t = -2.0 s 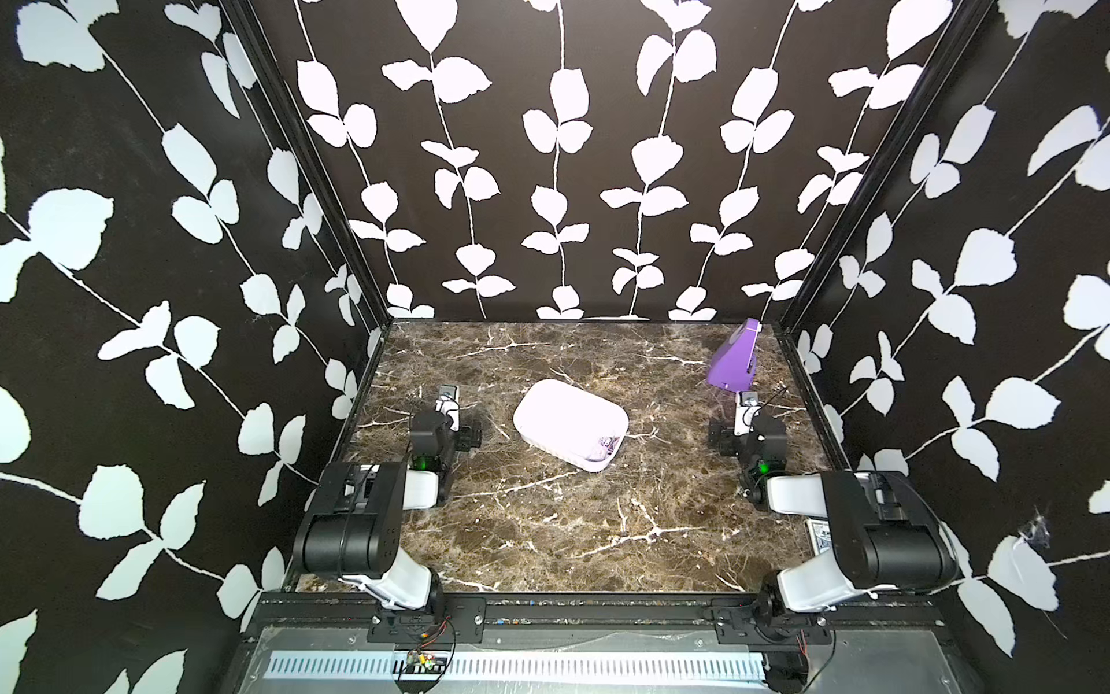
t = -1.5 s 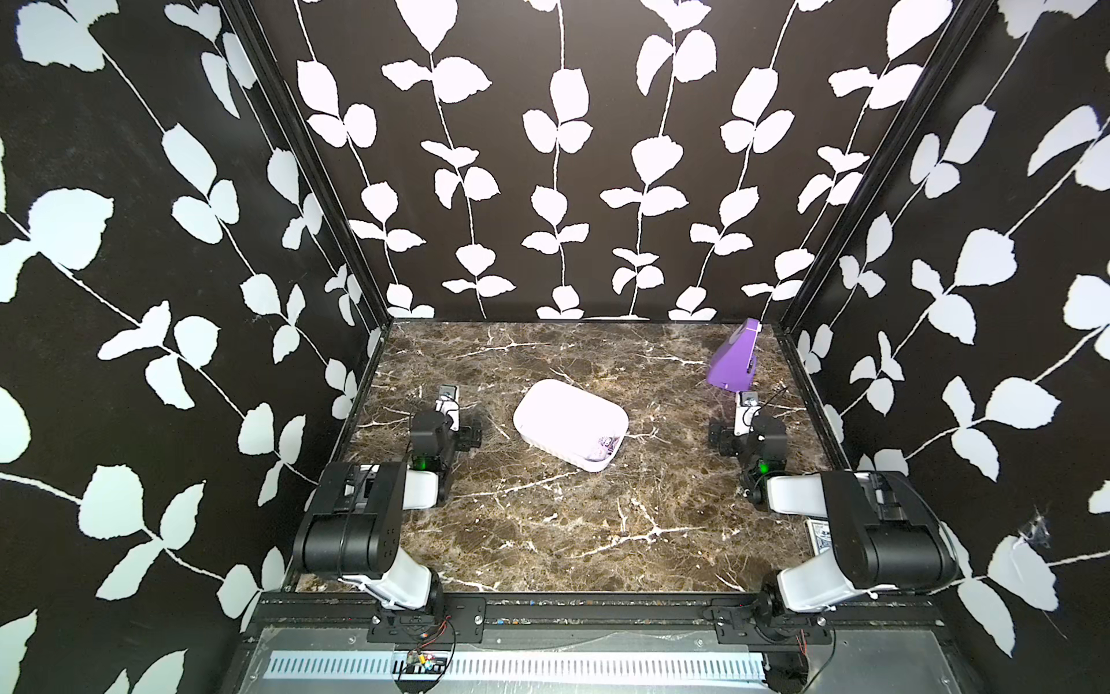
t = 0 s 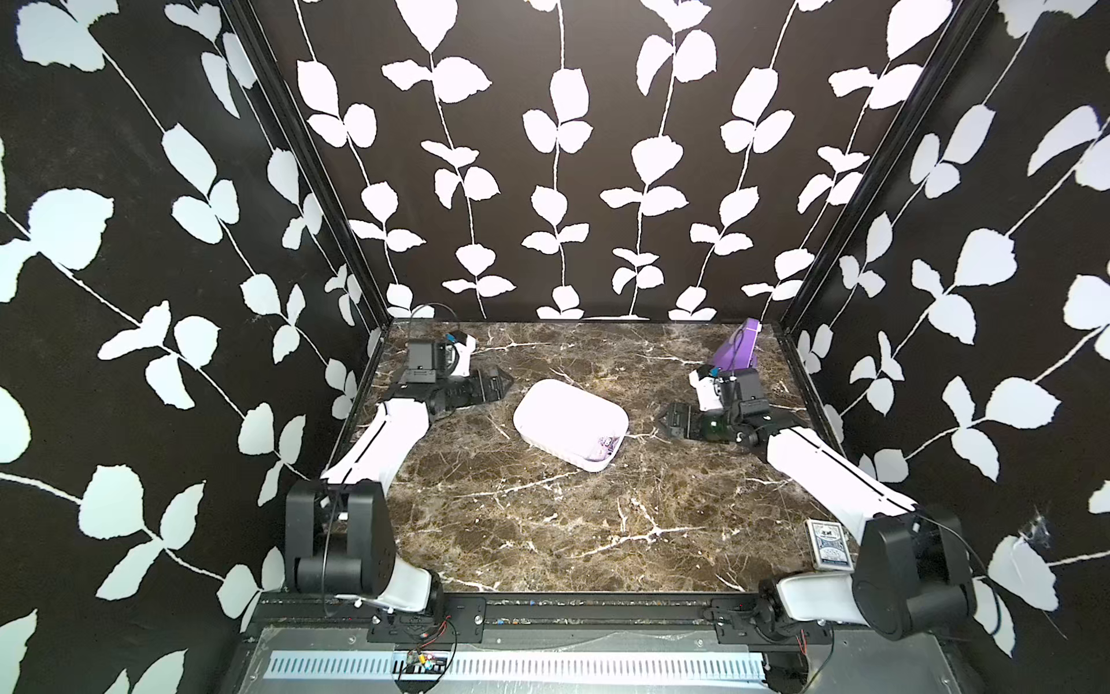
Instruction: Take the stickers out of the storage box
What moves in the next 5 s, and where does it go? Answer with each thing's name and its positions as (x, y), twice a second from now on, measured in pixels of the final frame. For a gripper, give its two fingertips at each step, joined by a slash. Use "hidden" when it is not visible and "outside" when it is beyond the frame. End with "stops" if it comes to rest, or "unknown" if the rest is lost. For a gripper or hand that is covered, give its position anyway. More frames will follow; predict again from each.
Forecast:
robot's left gripper: (480, 389)/(513, 382) (493, 430)/(529, 420) (485, 439)/(519, 421) (507, 451)/(536, 433) (508, 442)/(535, 430) (511, 444)/(536, 434) stops
robot's right gripper: (657, 420)/(691, 425) (619, 437)/(656, 433) (602, 428)/(639, 418) (577, 431)/(611, 417) (577, 438)/(609, 424) (575, 442)/(606, 428) (578, 438)/(610, 425) (576, 443)/(607, 432) (572, 441)/(604, 429) (544, 445)/(572, 426) (552, 442)/(579, 421)

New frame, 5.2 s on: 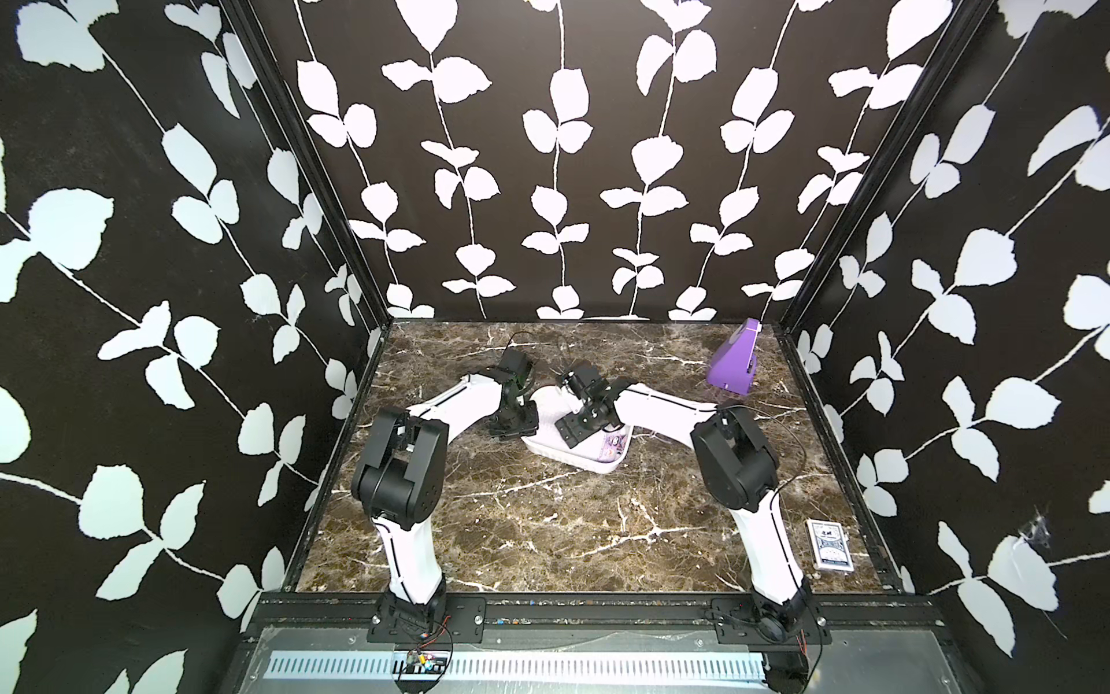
robot's left gripper: (518, 437)/(533, 434) (521, 441)/(536, 438) (525, 439)/(538, 437) (528, 436)/(532, 435) (530, 423)/(533, 423) (526, 410)/(529, 411) (532, 407)/(535, 407) stops
robot's right gripper: (564, 435)/(593, 417) (576, 433)/(606, 418) (586, 436)/(615, 419) (584, 439)/(612, 421) (578, 437)/(609, 425) (572, 426)/(603, 416) (574, 421)/(607, 407) (580, 431)/(611, 414) (579, 432)/(610, 416) (578, 435)/(609, 419) (587, 434)/(620, 417)

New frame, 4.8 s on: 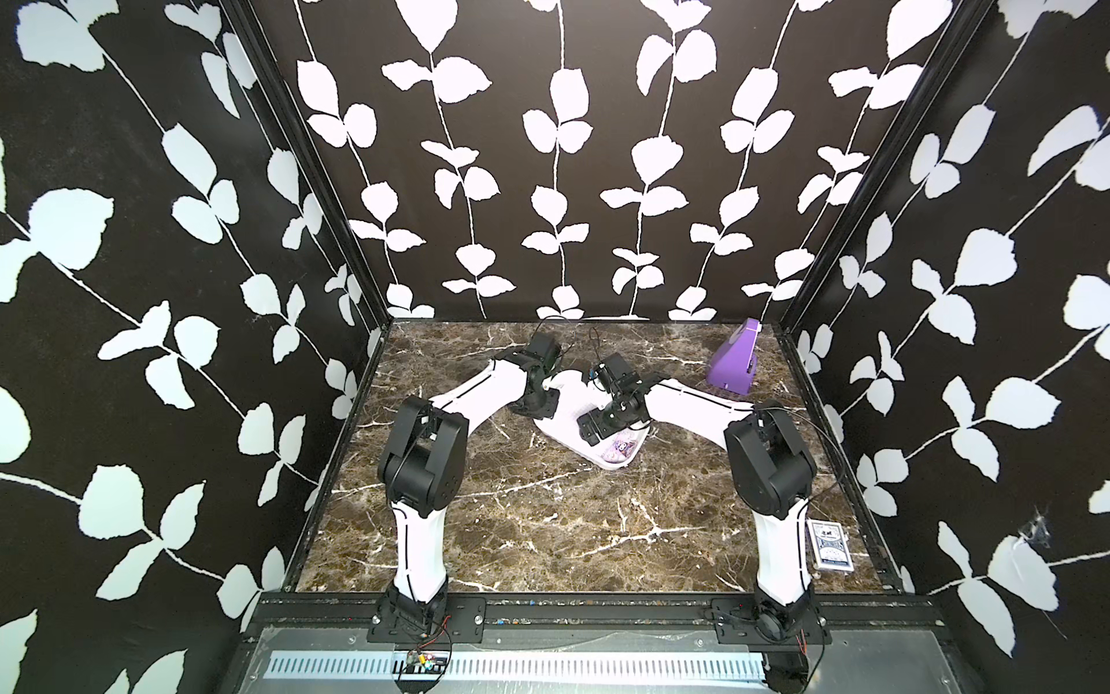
robot's right gripper: (584, 434)/(616, 418) (586, 435)/(618, 419) (595, 430)/(615, 420) (603, 425)/(611, 421) (596, 429)/(602, 427) (585, 432)/(591, 431) (579, 436)/(597, 430) (597, 442)/(628, 422) (606, 455)/(634, 427) (607, 462)/(634, 435) (610, 456)/(632, 438)

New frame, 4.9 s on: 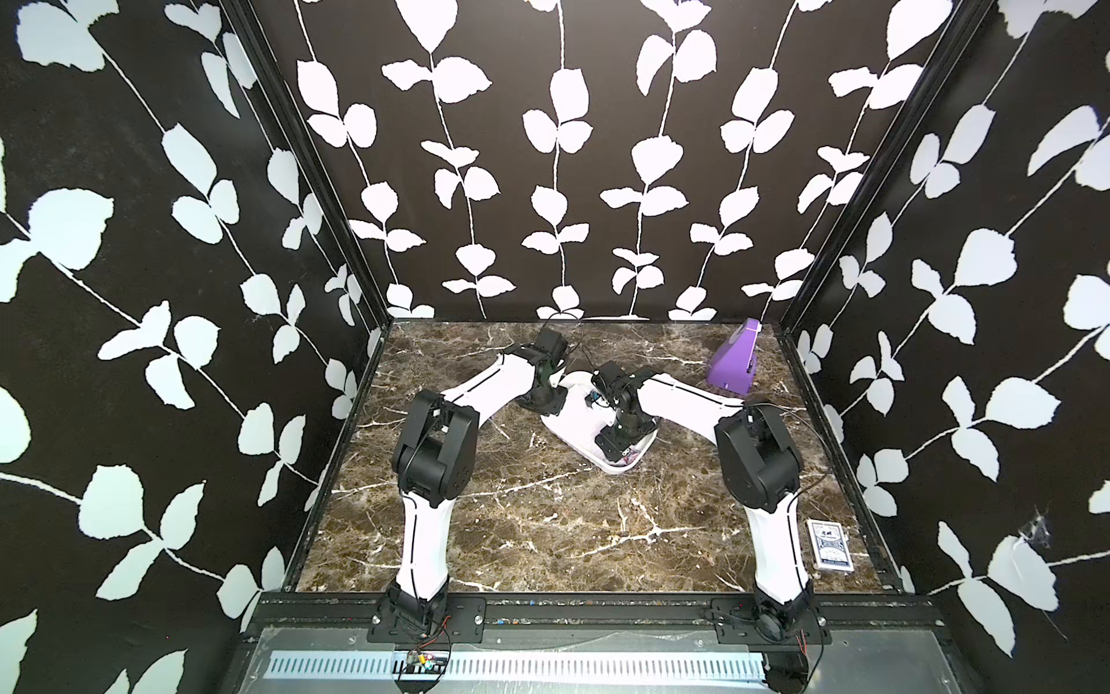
robot's right gripper: (608, 459)/(632, 438) (617, 448)/(631, 438) (625, 442)/(626, 442) (614, 444)/(615, 444) (609, 439)/(611, 439) (599, 437)/(607, 437) (596, 436)/(607, 438) (596, 435)/(608, 438) (602, 437)/(613, 442) stops

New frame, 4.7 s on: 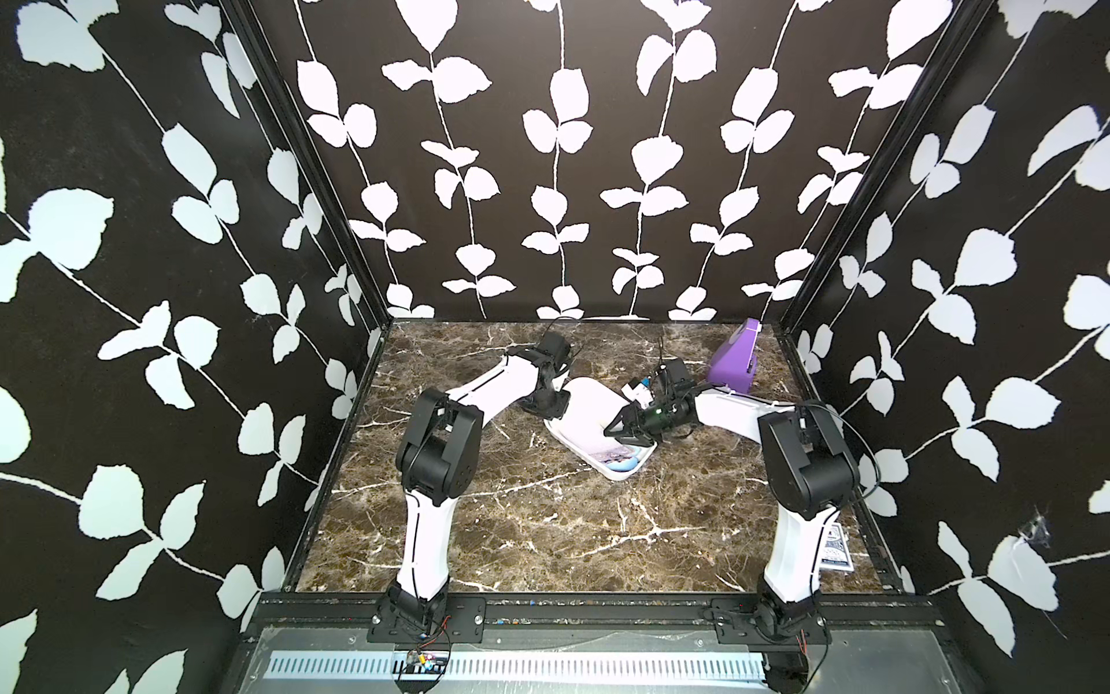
robot's right gripper: (605, 433)/(616, 440) (604, 428)/(615, 435) (604, 422)/(615, 430) (612, 423)/(623, 431) (615, 433)/(628, 441) (621, 436)/(635, 443) (632, 441)/(648, 447) (626, 447)/(641, 452) stops

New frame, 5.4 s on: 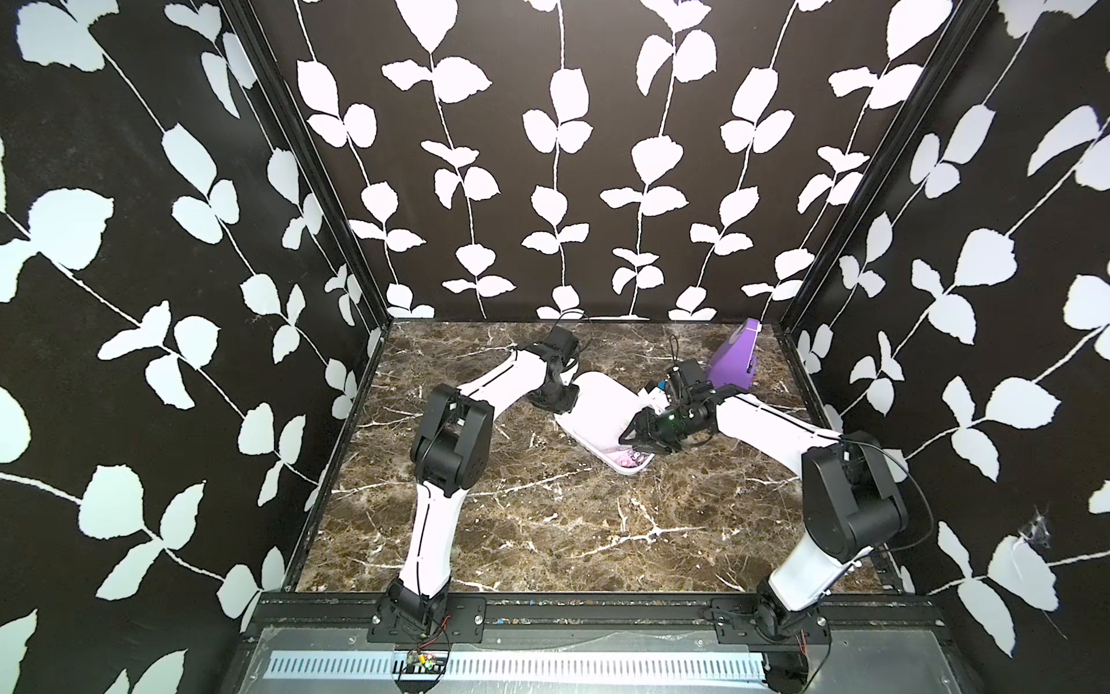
pale pink sticker sheet: (607, 418) (605, 418) (607, 420) (607, 418) (609, 405) (611, 392) (612, 378) (617, 359) (614, 359) (572, 371) (531, 382)
robot's left gripper: (562, 410)/(565, 411) (561, 410)/(564, 411) (561, 411)/(564, 411) (557, 411)/(570, 414) (562, 394)/(581, 398) (549, 383)/(565, 377) (561, 379)/(572, 366) (587, 368)/(596, 354) (600, 360)/(601, 359) (494, 347)/(494, 346) (466, 390)/(469, 384)
robot's right gripper: (619, 442)/(633, 448) (624, 449)/(627, 451) (628, 451)/(628, 452) (637, 437)/(637, 438) (644, 433)/(645, 434) (649, 413)/(650, 414) (649, 396)/(650, 397) (649, 378)/(650, 379) (649, 379)/(651, 382) (647, 418)/(660, 428) (652, 431)/(663, 438)

